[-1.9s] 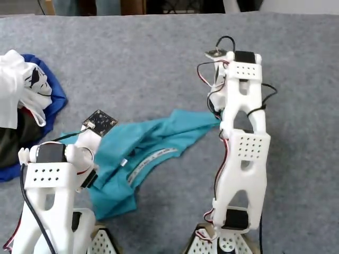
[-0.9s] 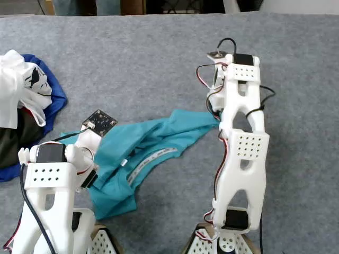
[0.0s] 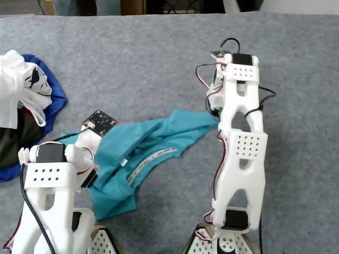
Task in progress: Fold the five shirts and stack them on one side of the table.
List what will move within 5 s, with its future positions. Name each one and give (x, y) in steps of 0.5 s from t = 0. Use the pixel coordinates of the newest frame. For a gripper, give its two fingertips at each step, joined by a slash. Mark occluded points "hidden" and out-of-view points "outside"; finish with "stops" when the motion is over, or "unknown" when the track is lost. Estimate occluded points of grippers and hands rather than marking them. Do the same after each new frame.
teal printed T-shirt: (132, 155) (132, 155) (136, 153) (146, 148) (154, 145) stops
left gripper: (92, 180)/(85, 173) (92, 180)/(85, 173) (97, 180)/(90, 172) (110, 179)/(103, 171) (122, 178)/(116, 169) (135, 174)/(129, 161) (138, 171)/(133, 155) (134, 174)/(130, 152) (132, 174)/(129, 151) (131, 167)/(128, 151) (129, 157)/(126, 153)
right gripper: (217, 117)/(228, 116) (218, 117)/(225, 116) (223, 115)/(227, 114) (234, 110)/(238, 110) (242, 105)/(246, 106) stops

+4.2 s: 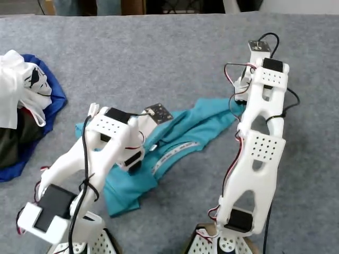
teal printed T-shirt: (154, 145) (154, 145) (154, 143) (154, 122) (136, 107) (43, 158) (47, 167) (51, 176) (51, 180) (51, 180) (54, 177)
left gripper: (132, 173)/(129, 150) (130, 163)/(127, 152) (122, 143)/(119, 139) (91, 102)/(87, 99) (42, 70)/(38, 67) outside outside (14, 153)/(10, 153) (12, 160)/(8, 160) (12, 161)/(8, 161) (14, 161)/(11, 161)
right gripper: (242, 105)/(246, 105) (242, 105)/(246, 105) (245, 98)/(249, 99) (260, 61)/(264, 62) (294, 8)/(301, 8) (310, 14)/(318, 12) (212, 75)/(221, 69) (115, 136)/(124, 125) (76, 162)/(81, 145) (67, 161)/(70, 152) (91, 137)/(95, 131)

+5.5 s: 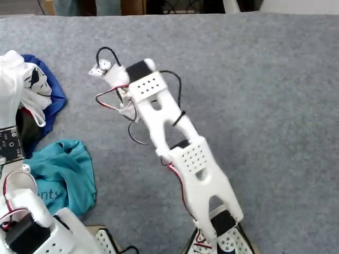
teal printed T-shirt: (54, 177) (54, 179) (54, 179) (63, 168) (100, 146) (142, 138) (155, 138) (148, 139) (153, 139) (153, 141) (153, 142)
left gripper: (17, 160)/(14, 160) (11, 162)/(7, 162) (10, 162)/(6, 162) (12, 158)/(8, 158) (28, 143)/(24, 143) (44, 128)/(40, 128) (39, 119)/(35, 119) (43, 124)/(39, 124) (41, 125)/(37, 125) (42, 127)/(38, 127) (43, 128)/(38, 128)
right gripper: (128, 116)/(138, 107) (69, 156)/(75, 141) (70, 155)/(74, 147) (89, 140)/(92, 136) (154, 118)/(158, 116) (221, 121)/(226, 119) (253, 125)/(257, 124) (211, 122)/(222, 117) (162, 164)/(169, 151) (149, 170)/(157, 156) (153, 170)/(160, 159)

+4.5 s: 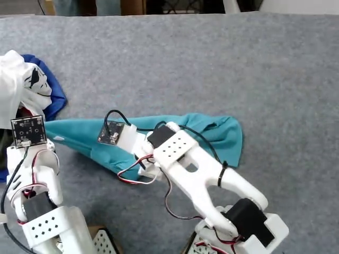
right gripper: (149, 170)/(157, 156) (153, 170)/(160, 159) (157, 174)/(163, 163) (159, 178)/(165, 166) (158, 175)/(164, 164) (164, 171)/(171, 161) (165, 185)/(173, 172) (159, 183)/(169, 170) (159, 178)/(166, 168) (158, 173)/(164, 167) (157, 169)/(161, 165)

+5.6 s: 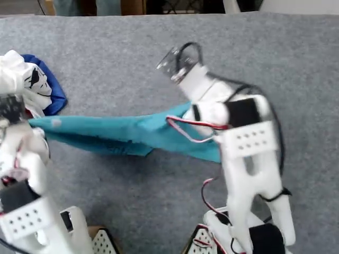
teal printed T-shirt: (146, 134) (135, 105) (159, 84) (172, 110) (172, 115) (174, 134) (177, 155) (156, 140) (147, 95) (145, 95) (142, 95)
left gripper: (28, 123)/(23, 123) (14, 71)/(10, 70) (14, 48)/(9, 49) (4, 101)/(1, 102) (9, 116)/(4, 117) (12, 136)/(7, 137) (15, 159)/(10, 160) (37, 117)/(31, 118) (52, 52)/(48, 52) (56, 47)/(52, 47) (60, 42)/(56, 41)
right gripper: (192, 109)/(197, 105) (223, 54)/(229, 51) (303, 5)/(309, 6) (334, 27)/(338, 28) (329, 33)/(337, 32) (330, 69)/(338, 68) (331, 114)/(338, 112) (293, 32)/(301, 11) (228, 12)/(234, 8) (207, 7)/(212, 5) (185, 3)/(191, 1)

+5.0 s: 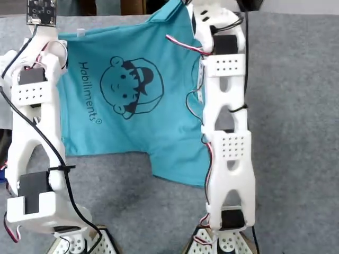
teal printed T-shirt: (142, 95) (144, 106) (147, 120) (144, 126) (144, 126) (144, 127) stops
left gripper: (60, 42)/(56, 41) (63, 66)/(58, 63) (68, 119)/(64, 116) (63, 135)/(59, 132) (64, 142)/(60, 139) (66, 147)/(61, 144) (66, 151)/(62, 148) (71, 158)/(59, 148) (63, 150)/(50, 141) (61, 124)/(47, 120) (74, 102)/(61, 104)
right gripper: (185, 3)/(191, 1) (191, 31)/(195, 28) (195, 55)/(200, 52) (193, 93)/(198, 89) (198, 144)/(202, 140) (200, 171)/(204, 167) (202, 181)/(206, 177) (202, 187)/(208, 179) (204, 182)/(211, 171) (206, 154)/(215, 143) (195, 110)/(207, 102)

